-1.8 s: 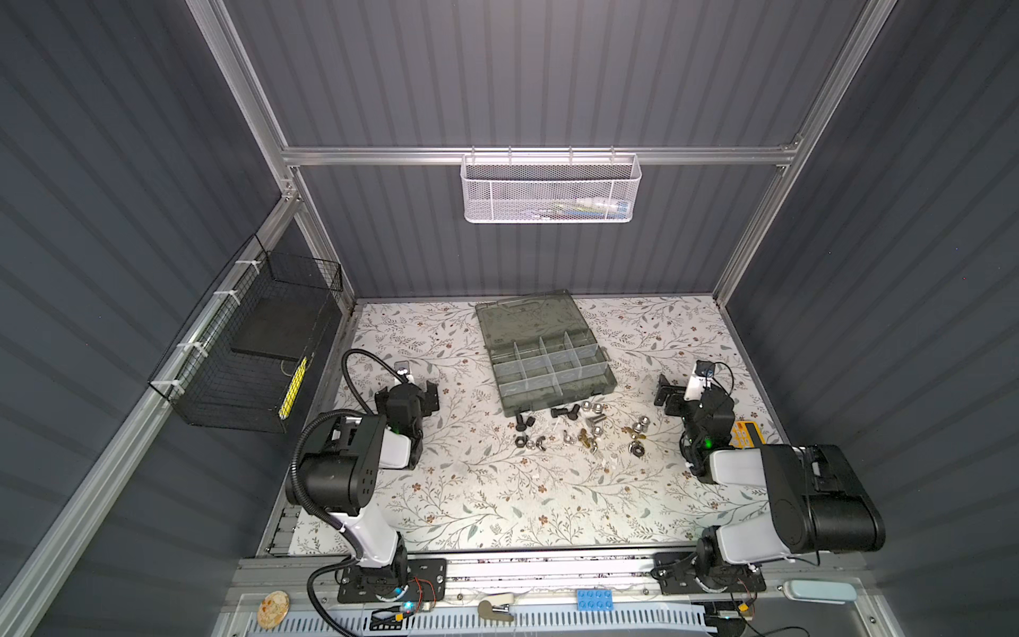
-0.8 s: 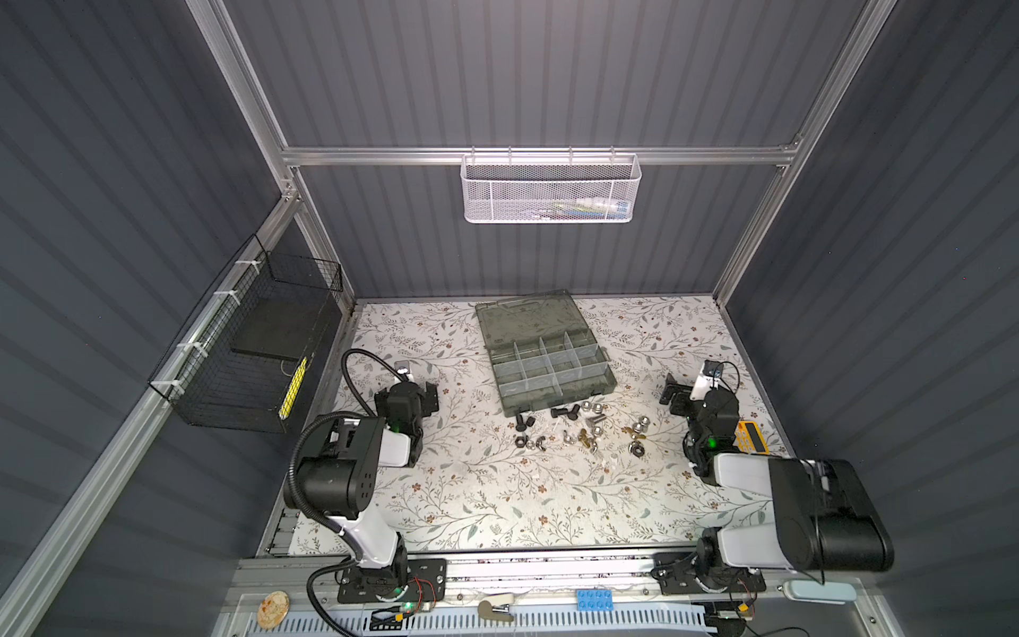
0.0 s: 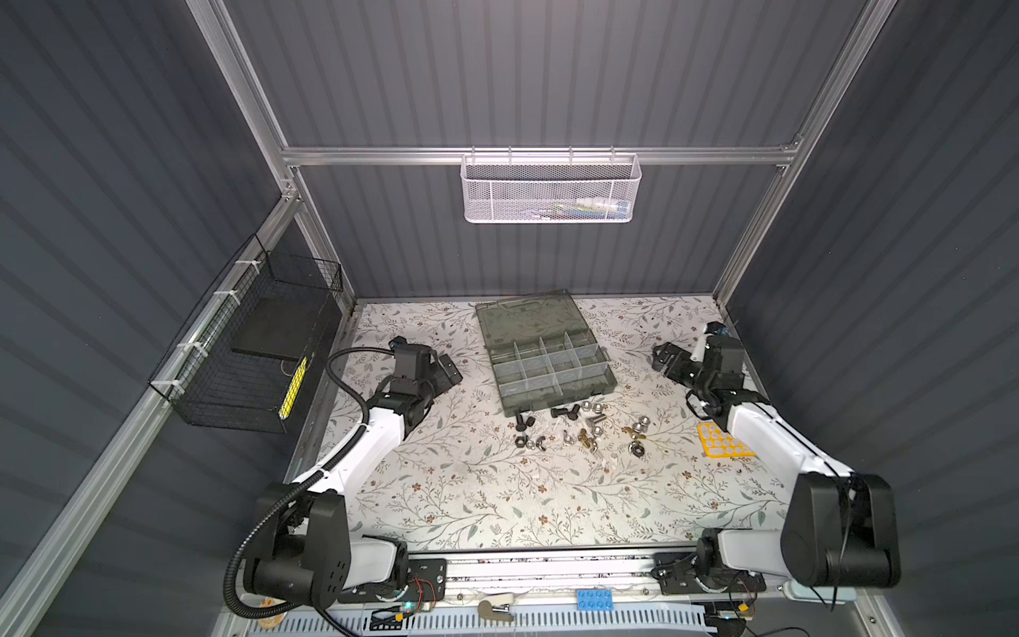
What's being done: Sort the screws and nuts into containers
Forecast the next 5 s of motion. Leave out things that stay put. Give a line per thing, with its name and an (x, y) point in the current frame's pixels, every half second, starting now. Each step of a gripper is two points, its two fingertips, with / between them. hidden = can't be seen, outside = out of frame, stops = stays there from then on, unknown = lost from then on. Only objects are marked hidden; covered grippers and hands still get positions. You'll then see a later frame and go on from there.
robot's left gripper: (420, 385)/(453, 365) (455, 396)/(482, 372) (469, 407)/(495, 385) (472, 400)/(499, 378) (473, 408)/(500, 386) (484, 424)/(510, 402) (486, 422)/(512, 400) (487, 422)/(513, 400) (488, 417)/(517, 399) (489, 407)/(519, 390) (508, 395)/(539, 381)
robot's right gripper: (654, 350)/(686, 366) (585, 360)/(615, 368) (579, 378)/(610, 385) (591, 379)/(626, 387) (567, 399)/(600, 398) (565, 415)/(585, 413) (567, 415)/(581, 413) (570, 414)/(579, 413) (572, 418)/(582, 417) (570, 398)/(580, 398) (586, 378)/(596, 380)

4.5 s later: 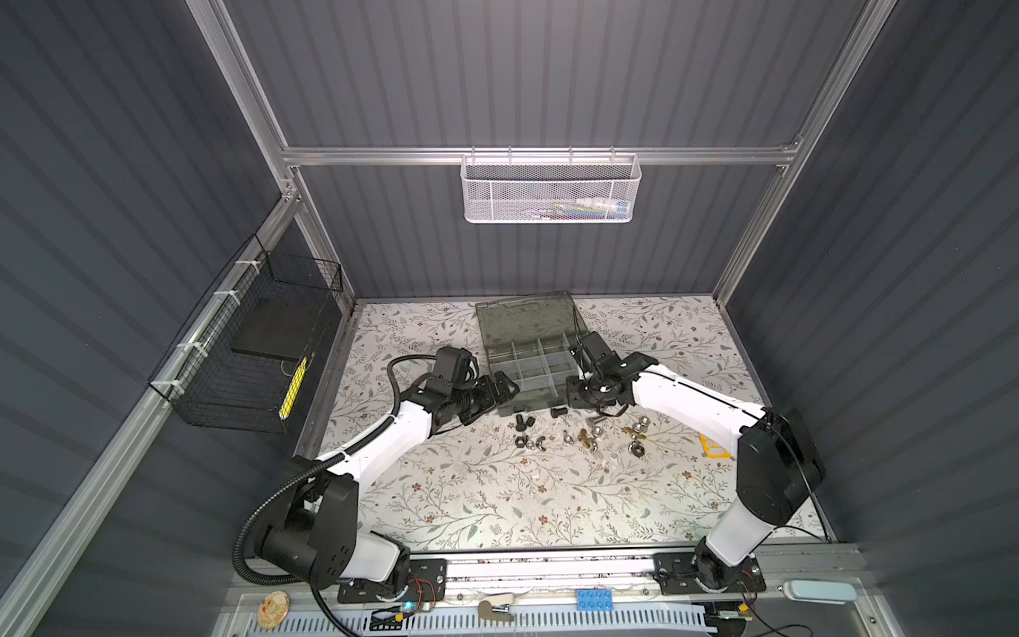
robot's left gripper: (489, 407)/(519, 390) (508, 395)/(539, 381) (512, 400)/(543, 387) (515, 396)/(547, 385) (522, 398)/(556, 389) (524, 395)/(558, 388) (521, 395)/(558, 390) (530, 425)/(567, 417) (544, 419)/(573, 413) (547, 414)/(572, 410) (548, 411)/(569, 410)
robot's right gripper: (570, 398)/(580, 398) (586, 378)/(596, 380) (584, 382)/(593, 384) (581, 382)/(591, 384) (579, 382)/(592, 384) (575, 374)/(603, 380) (578, 381)/(615, 388) (602, 394)/(638, 405) (601, 398)/(633, 405) (601, 407)/(632, 414) (602, 408)/(633, 415)

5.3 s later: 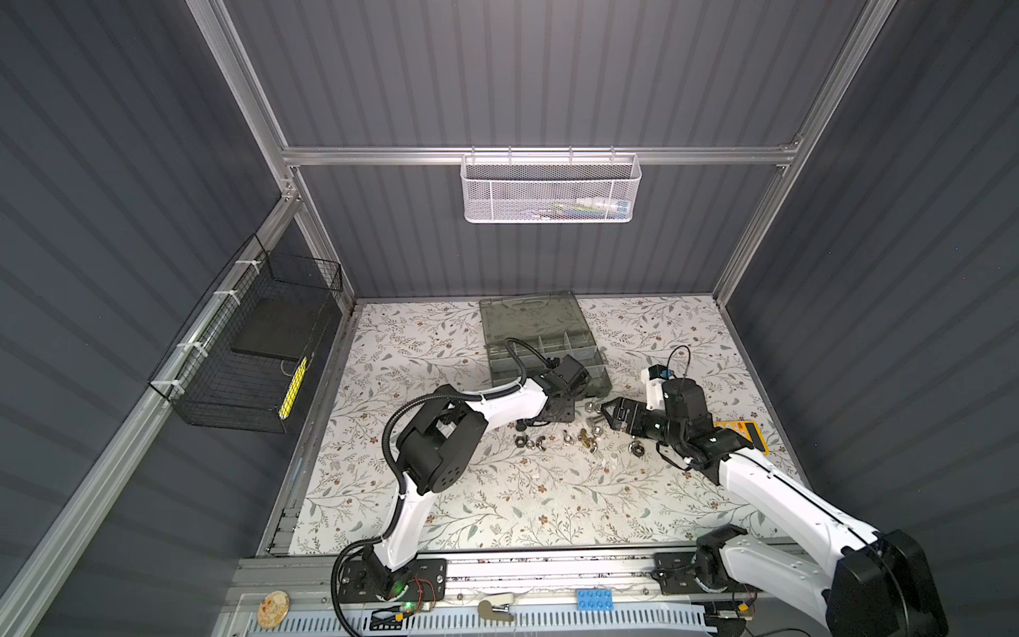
robot's left gripper: (545, 411)/(564, 411) (547, 412)/(558, 412) (550, 415)/(556, 416) (551, 416)/(557, 416) (572, 379)/(578, 379) (577, 372)/(583, 373) (568, 377)/(574, 378) (564, 381)/(570, 382) (559, 378)/(573, 381) (537, 350)/(568, 354) (488, 368)/(528, 366)
robot's right gripper: (602, 407)/(633, 415) (602, 407)/(634, 415) (603, 405)/(634, 414) (603, 404)/(634, 413) (608, 394)/(637, 406) (614, 390)/(642, 404) (611, 392)/(639, 406) (607, 387)/(634, 399) (607, 387)/(634, 399) (608, 378)/(636, 391) (584, 383)/(617, 390)

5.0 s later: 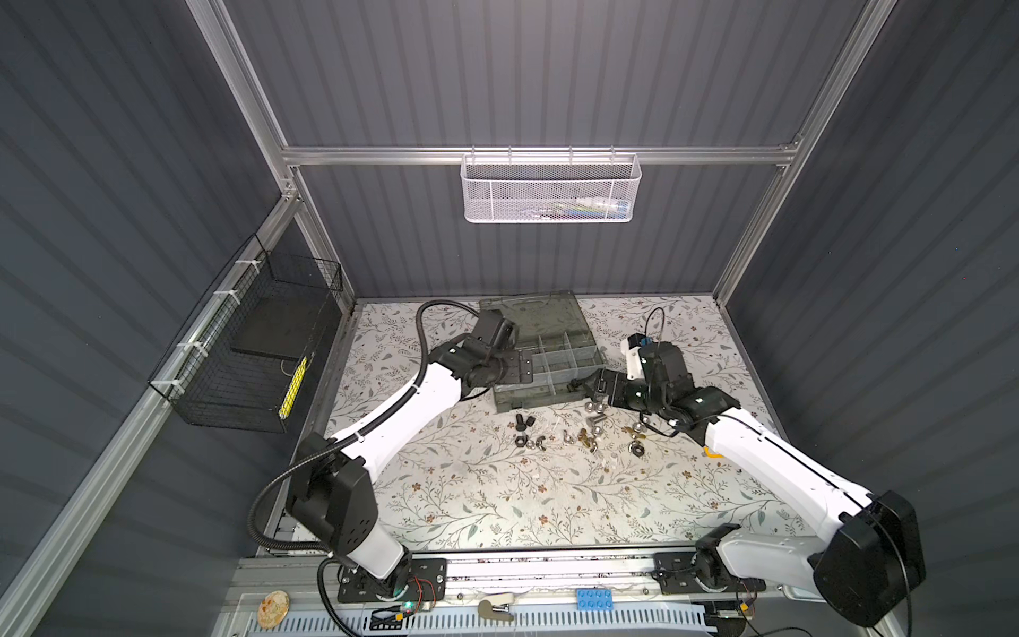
robot's left gripper: (488, 368)/(528, 366) (454, 400)/(489, 387) (454, 432)/(476, 408) (463, 432)/(480, 409) (464, 429)/(481, 408) (465, 429)/(481, 408) (465, 425)/(481, 404) (468, 413)/(485, 393) (489, 395)/(511, 378) (520, 389)/(546, 375) (535, 380)/(562, 369)
robot's right gripper: (584, 383)/(617, 390) (543, 401)/(580, 401) (509, 416)/(539, 413) (505, 421)/(527, 419) (507, 426)/(525, 424) (511, 427)/(524, 426) (515, 427)/(525, 426) (521, 417)/(531, 417) (551, 386)/(560, 387) (579, 378)/(588, 380) (588, 380)/(597, 382)

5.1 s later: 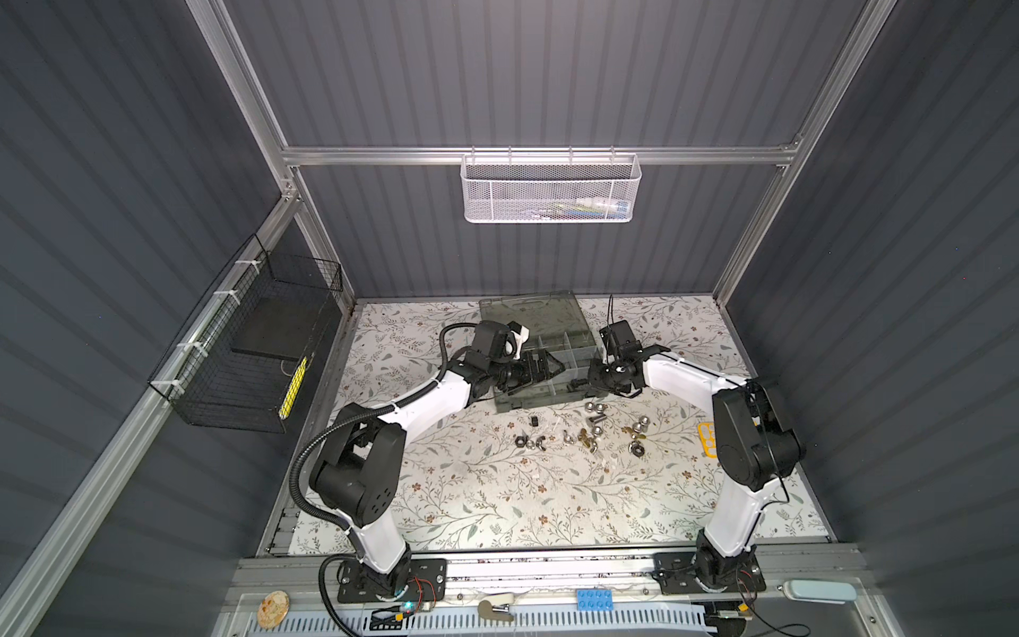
robot's left gripper: (538, 380)/(565, 369) (543, 384)/(571, 374) (551, 392)/(582, 387) (567, 393)/(603, 399) (579, 407)/(606, 415) (585, 419)/(603, 426) (589, 419)/(600, 423) (590, 418)/(599, 422) (589, 419)/(597, 423) (588, 415)/(597, 418) (569, 388)/(578, 390)
robot's right gripper: (589, 381)/(598, 383) (585, 380)/(599, 383) (588, 370)/(612, 376) (612, 387)/(647, 399) (633, 401)/(665, 418) (636, 404)/(666, 422) (635, 403)/(664, 421) (635, 402)/(664, 420) (634, 402)/(663, 421) (635, 398)/(662, 418) (629, 392)/(656, 410)

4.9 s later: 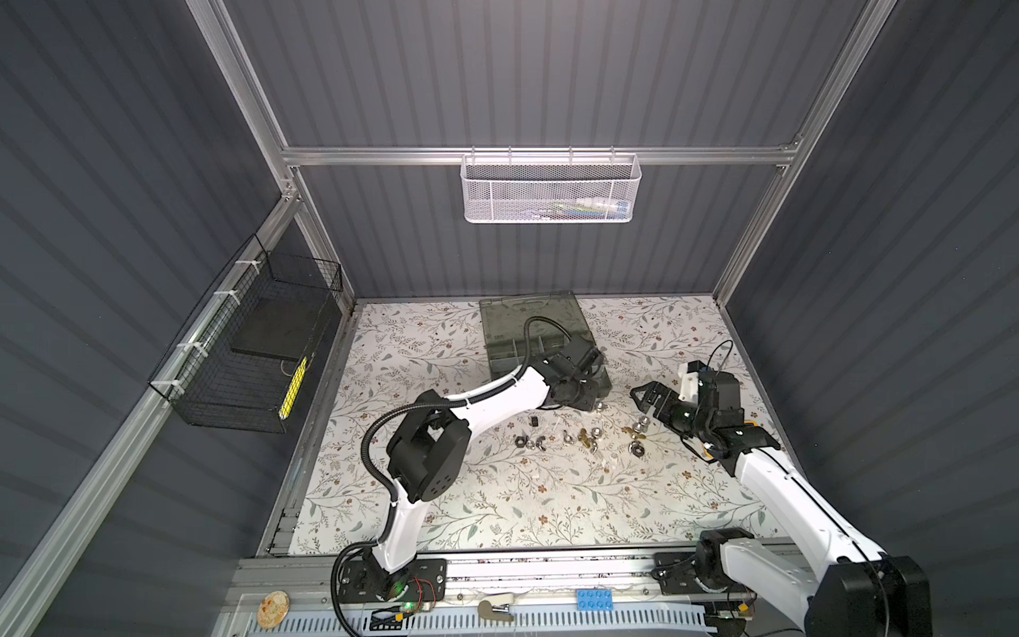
robot's left gripper: (579, 395)/(588, 398) (535, 377)/(544, 378) (512, 390)/(521, 390) (509, 390)/(520, 390) (507, 389)/(522, 389) (500, 377)/(523, 376) (486, 386)/(524, 382) (493, 414)/(529, 409) (509, 418)/(544, 415) (512, 418)/(547, 415) (517, 421)/(552, 419)
robot's right gripper: (632, 392)/(659, 411) (607, 388)/(636, 402) (574, 390)/(605, 398) (571, 391)/(601, 399) (571, 392)/(601, 399) (573, 399)/(606, 404) (573, 414)/(609, 416) (575, 437)/(596, 436) (570, 430)/(583, 429) (577, 438)/(587, 437) (578, 436)/(582, 436)

